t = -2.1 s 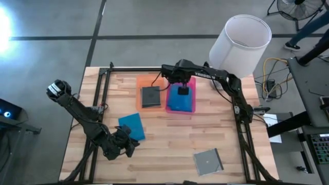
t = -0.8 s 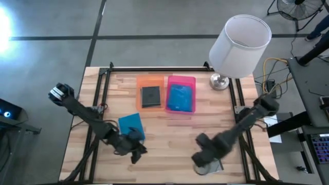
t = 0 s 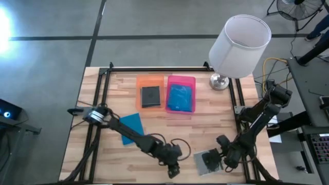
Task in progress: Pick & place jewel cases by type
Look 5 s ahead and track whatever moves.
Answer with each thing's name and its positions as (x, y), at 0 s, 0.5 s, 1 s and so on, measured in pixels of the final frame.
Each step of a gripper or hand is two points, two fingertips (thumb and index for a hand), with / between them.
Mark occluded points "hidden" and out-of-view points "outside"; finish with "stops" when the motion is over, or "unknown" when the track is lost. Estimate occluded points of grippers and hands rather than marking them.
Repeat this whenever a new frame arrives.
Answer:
grey CD jewel case: (208, 162) (204, 164) (194, 166) (192, 163) (190, 161) (186, 162) (184, 163) (182, 164) (181, 165) (176, 158) (166, 120)
robot's left gripper: (180, 166)/(180, 168) (186, 169)/(187, 172) (183, 166)/(184, 168) (180, 164)/(181, 166) (179, 163)/(180, 165) (174, 164)/(175, 166) (174, 164)/(175, 167) (173, 165)/(174, 167) (171, 160)/(172, 163) (158, 143)/(160, 145) (137, 119)/(138, 122)
robot's right gripper: (213, 159)/(223, 155) (209, 167)/(217, 164) (196, 165)/(203, 162) (195, 161)/(202, 157) (194, 164)/(202, 159) (193, 162)/(197, 158) (187, 163)/(191, 159) (179, 169)/(183, 164) (183, 169)/(186, 166) (182, 160)/(182, 160) (169, 121)/(169, 121)

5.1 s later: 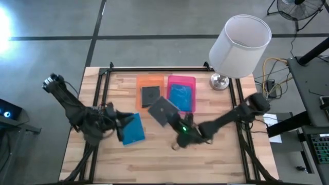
grey CD jewel case: (164, 111) (160, 103) (156, 95) (152, 93) (151, 95) (151, 91) stops
robot's left gripper: (133, 113)/(134, 115) (117, 94)/(118, 97) (109, 89)/(109, 92) (106, 87)/(106, 90) (107, 88)/(107, 92) (107, 88)/(107, 92) (111, 94)/(111, 97) (121, 124)/(121, 125) (122, 131)/(122, 131) (124, 115)/(124, 115) (123, 122)/(123, 122)
robot's right gripper: (167, 114)/(167, 114) (151, 97)/(151, 98) (153, 89)/(153, 90) (152, 91)/(153, 93) (147, 95)/(151, 100) (143, 97)/(149, 102) (138, 124)/(146, 123) (146, 138)/(149, 133) (147, 130)/(147, 130) (144, 150)/(144, 150) (143, 151)/(143, 151)

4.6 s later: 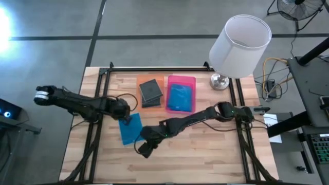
blue disc case: (132, 128) (134, 133) (136, 137) (136, 137) (136, 137) (138, 139) (141, 142) (144, 140) (146, 140) (145, 139) (143, 139)
robot's left gripper: (125, 115)/(125, 115) (123, 124)/(123, 125) (127, 131)/(127, 131) (125, 121)/(125, 121) (125, 125)/(125, 125) (130, 129)/(130, 129) (134, 131)/(134, 131) (143, 136)/(143, 136) (142, 132)/(143, 133) (143, 128)/(145, 130) (140, 127)/(142, 129)
robot's right gripper: (143, 151)/(143, 151) (143, 150)/(143, 150) (151, 144)/(152, 144) (148, 149)/(148, 149) (149, 149)/(149, 148) (149, 146)/(149, 146) (154, 150)/(154, 150) (154, 149)/(154, 149) (154, 150)/(154, 150) (152, 150)/(152, 150) (150, 149)/(151, 149)

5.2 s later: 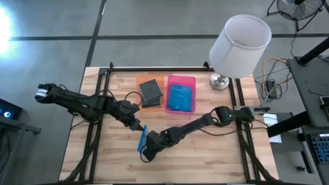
blue disc case: (143, 139) (143, 139) (140, 140) (140, 140) (142, 132) (144, 121) (159, 107) (176, 92) (176, 95) (181, 93) (182, 89)
robot's left gripper: (141, 127)/(144, 129) (141, 127)/(144, 129) (141, 127)/(143, 129) (138, 131)/(140, 132) (136, 135)/(137, 136) (136, 124)/(136, 124) (155, 104)/(155, 104) (170, 85)/(170, 85) (174, 86)/(174, 86) (176, 86)/(176, 87) (179, 82)/(179, 85)
robot's right gripper: (150, 149)/(151, 149) (150, 149)/(150, 149) (149, 148)/(149, 147) (149, 147)/(149, 147) (149, 147)/(149, 147) (164, 137)/(164, 137) (189, 144)/(189, 144) (189, 143)/(189, 143) (189, 145)/(189, 145) (188, 146)/(189, 146) (187, 148)/(187, 148)

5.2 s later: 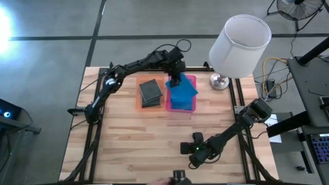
blue disc case: (181, 88) (179, 86) (178, 87) (178, 88) (179, 87) (182, 85) (182, 86) (182, 89) (180, 98) stops
human hand: (170, 184)/(170, 179) (173, 183)/(170, 178) (169, 184)/(166, 180) (167, 184)/(160, 180) outside outside outside outside outside outside outside
robot's left gripper: (180, 75)/(181, 79) (180, 69)/(180, 74) (182, 69)/(182, 74) (158, 72)/(160, 77) (161, 80)/(163, 84) (172, 70)/(174, 74) (183, 67)/(186, 71) (181, 65)/(185, 66) (178, 69)/(182, 72) (169, 73)/(171, 77) (149, 100)/(148, 103)
robot's right gripper: (187, 148)/(187, 148) (187, 148)/(187, 148) (187, 148)/(187, 148) (187, 148)/(187, 148) (187, 147)/(187, 147) (187, 147)/(187, 147) (187, 147)/(187, 147) (187, 148)/(187, 148) (186, 148)/(186, 148) (180, 140)/(180, 140) (192, 120)/(192, 120)

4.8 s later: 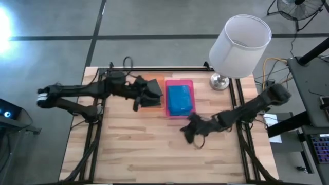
robot's left gripper: (160, 95)/(159, 99) (134, 111)/(129, 114) (128, 112)/(124, 116) (123, 112)/(117, 114) (115, 121)/(109, 122) (98, 122)/(91, 123) (105, 124)/(97, 125) (118, 135)/(114, 135) (118, 135)/(114, 136) (118, 135)/(114, 136) (127, 121)/(124, 127)
robot's right gripper: (178, 131)/(178, 131) (200, 114)/(200, 114) (211, 111)/(211, 111) stops

